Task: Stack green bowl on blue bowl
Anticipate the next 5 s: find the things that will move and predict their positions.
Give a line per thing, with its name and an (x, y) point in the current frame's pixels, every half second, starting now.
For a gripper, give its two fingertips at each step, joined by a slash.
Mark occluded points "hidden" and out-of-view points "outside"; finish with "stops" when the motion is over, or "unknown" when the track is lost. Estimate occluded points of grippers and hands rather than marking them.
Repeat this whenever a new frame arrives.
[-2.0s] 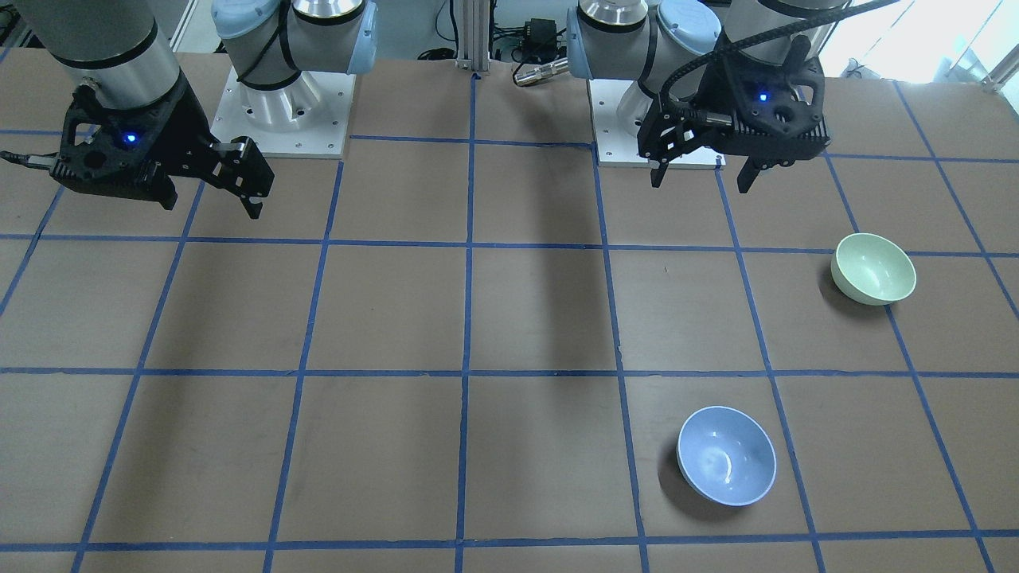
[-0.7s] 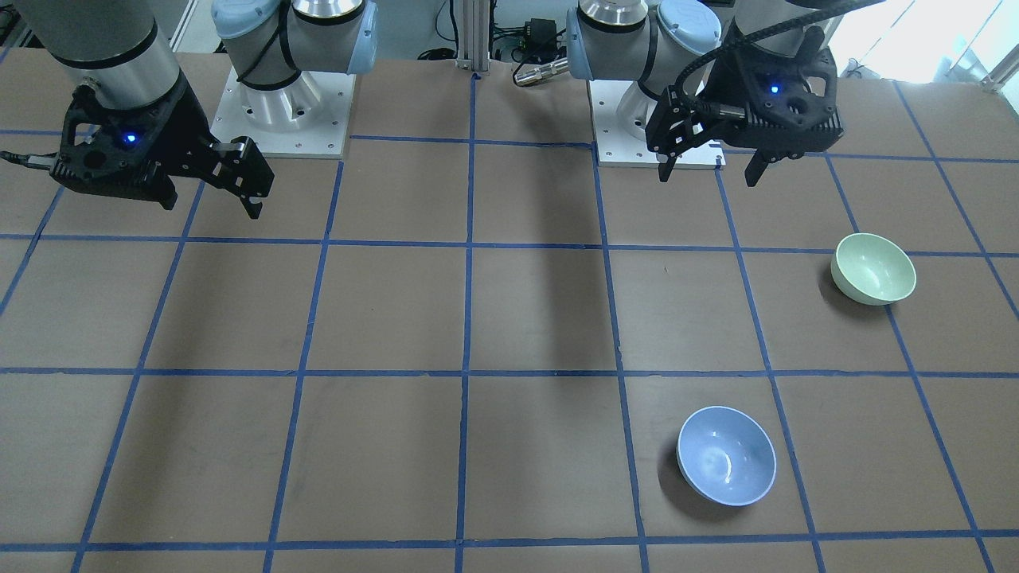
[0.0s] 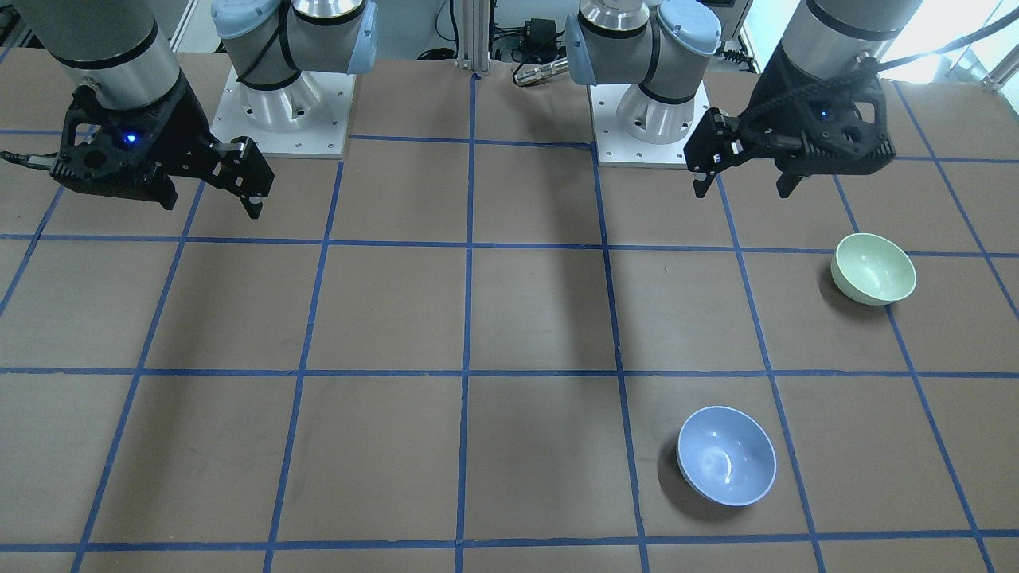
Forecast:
robot's left gripper: (776, 194)/(701, 194) (849, 210)/(781, 212) (901, 214)/(844, 214) (935, 237)/(884, 238) (946, 256)/(898, 255) (939, 270)/(896, 265) (924, 278)/(883, 269) (915, 281)/(876, 271) (905, 283)/(868, 273) (894, 284)/(866, 277) (879, 283)/(871, 281)

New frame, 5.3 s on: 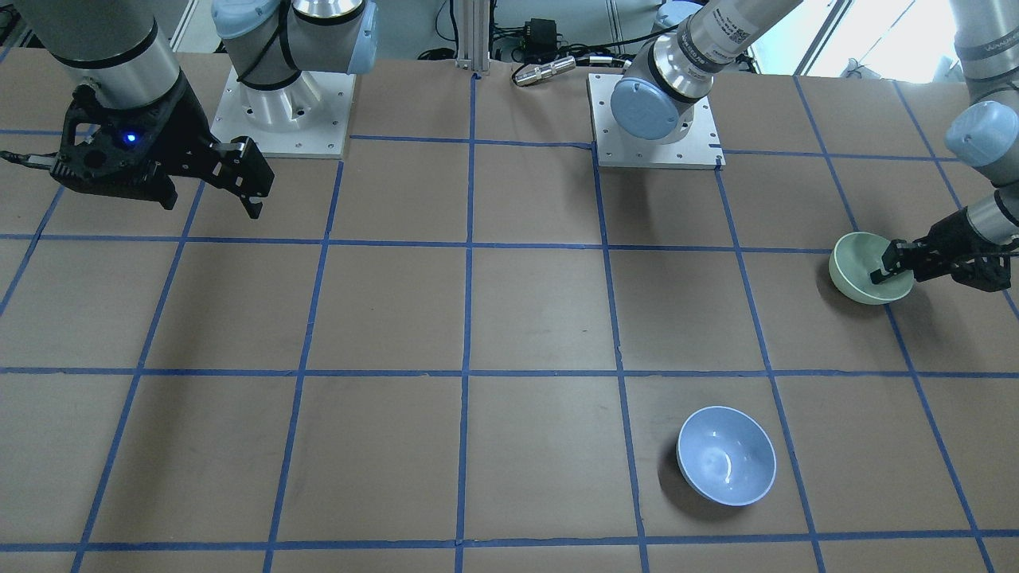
green bowl: (871, 267) (871, 267) (874, 266) (884, 264) (910, 264) (897, 288) (862, 326) (830, 361) (807, 386) (783, 411) (761, 433)
robot's left gripper: (878, 283)/(871, 281) (879, 283)/(871, 281) (881, 282)/(874, 280) (900, 274)/(895, 273) (925, 275)/(920, 273) (920, 293)/(915, 292) (868, 326)/(863, 325) (833, 373)/(829, 372) (798, 407)/(793, 407) (779, 428)/(775, 428) (771, 431)/(767, 432)

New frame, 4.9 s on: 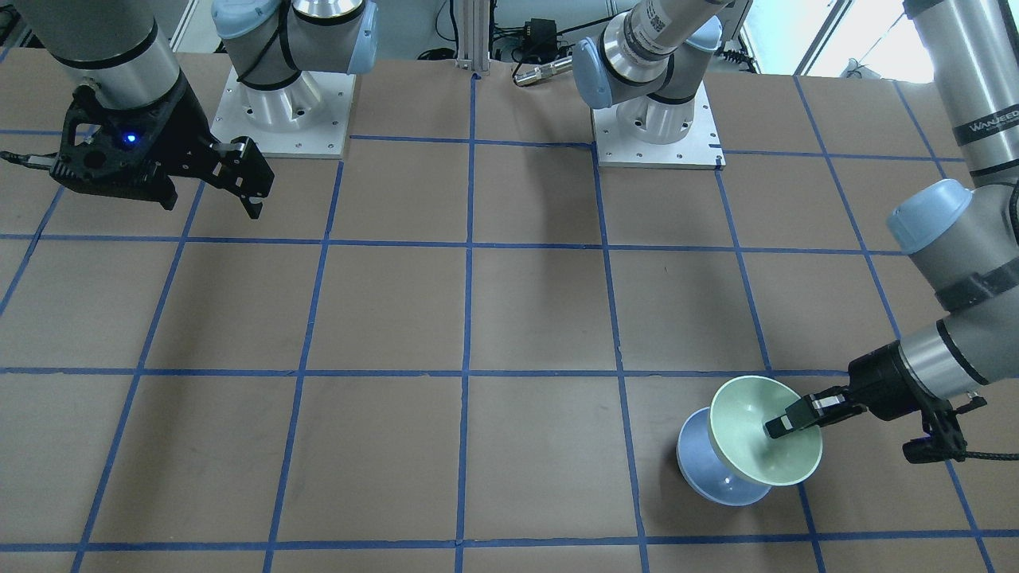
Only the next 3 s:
green bowl: (764, 431) (747, 443) (730, 454) stops
robot's left gripper: (772, 431)/(767, 432) (772, 431)/(767, 431) (784, 431)/(763, 434) (799, 421)/(766, 426) (799, 370)/(740, 376) (771, 274)/(698, 277) (758, 203)/(677, 203)

